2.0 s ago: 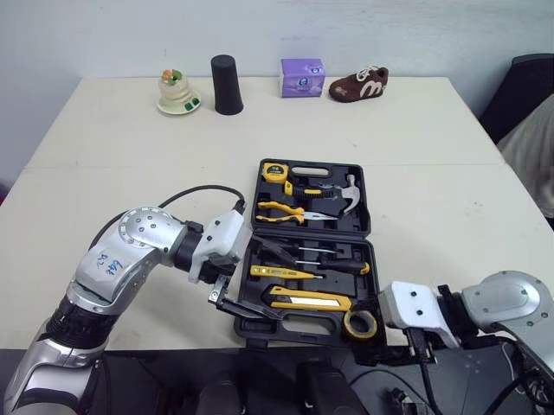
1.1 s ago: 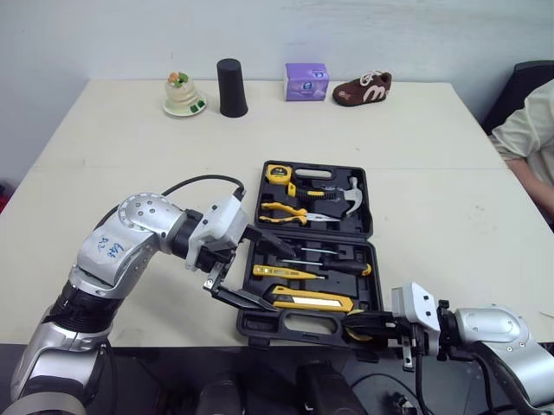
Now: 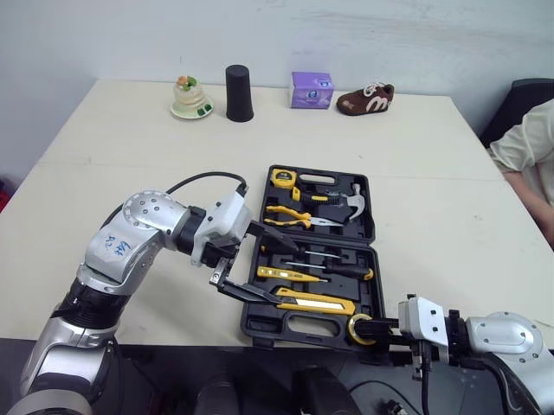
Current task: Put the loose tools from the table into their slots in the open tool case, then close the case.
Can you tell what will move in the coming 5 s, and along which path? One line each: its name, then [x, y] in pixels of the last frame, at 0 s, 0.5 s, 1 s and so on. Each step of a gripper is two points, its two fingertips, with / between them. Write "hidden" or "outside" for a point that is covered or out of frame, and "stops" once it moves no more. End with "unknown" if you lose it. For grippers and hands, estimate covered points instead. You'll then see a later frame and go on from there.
black plastic tool case: [315, 260] [317, 261] [319, 261] [320, 260] [320, 256] [318, 254] [316, 253] [314, 252] [315, 249] [314, 229] [303, 225]
yellow tape roll: [364, 329] [366, 330] [368, 332] [370, 331] [374, 323] [373, 319] [371, 318] [370, 317] [371, 314] [362, 299] [340, 284]
left gripper: [283, 302]/[299, 250] [265, 278]/[276, 243] [248, 254]/[253, 237] [237, 235]/[237, 232] [254, 235]/[254, 231] [261, 229]/[261, 225] [263, 219]/[263, 215] [265, 212]/[265, 208] [265, 210]/[265, 206] [260, 197]/[258, 192] [244, 193]/[235, 178]
right gripper: [354, 329]/[354, 324] [370, 303]/[370, 299] [386, 278]/[386, 274] [395, 255]/[395, 251] [376, 241]/[376, 237] [366, 229]/[366, 225] [362, 219]/[362, 215] [357, 211]/[357, 207] [355, 207]/[355, 202] [360, 198]/[361, 193] [363, 205]/[374, 193]

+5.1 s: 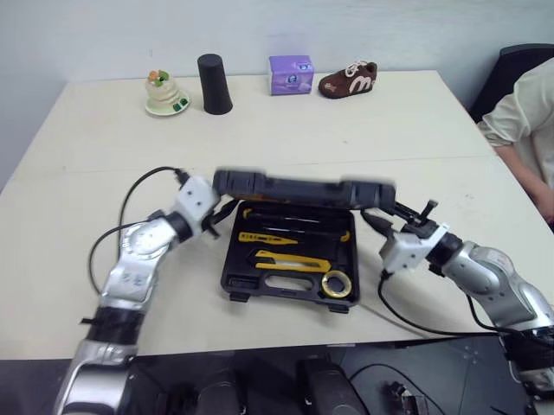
black plastic tool case: [299, 235] [298, 249] [306, 249] [312, 244] [312, 253] [311, 266] [313, 275] [312, 279] [309, 279] [310, 279] [313, 279]
left gripper: [240, 199]/[227, 180] [177, 261]/[163, 236] [243, 194]/[242, 190] [261, 187]/[260, 183] [268, 204]/[267, 200] [297, 224]/[297, 220] [344, 236]/[346, 232] [369, 249]/[371, 245] [363, 254]/[365, 249] [324, 276]/[327, 271] [307, 310]/[309, 302]
right gripper: [361, 213]/[377, 198] [396, 329]/[402, 286] [357, 330]/[357, 325] [372, 308]/[372, 303] [383, 281]/[383, 277] [388, 270]/[388, 266] [392, 272]/[392, 269] [389, 267]/[390, 264] [384, 268]/[385, 265] [381, 310]/[382, 305] [380, 347]/[383, 337]

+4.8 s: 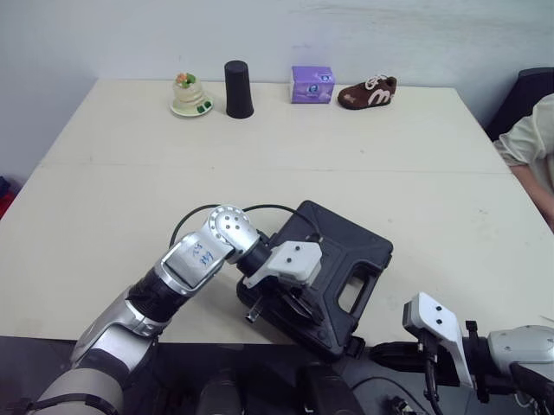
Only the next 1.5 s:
left gripper: [318, 324]/[321, 321] [291, 290]/[292, 273] [264, 255]/[262, 226] [248, 234]/[244, 197]
right gripper: [369, 354]/[370, 350] [398, 336]/[402, 316] [427, 317]/[434, 282] [445, 306]/[454, 262]

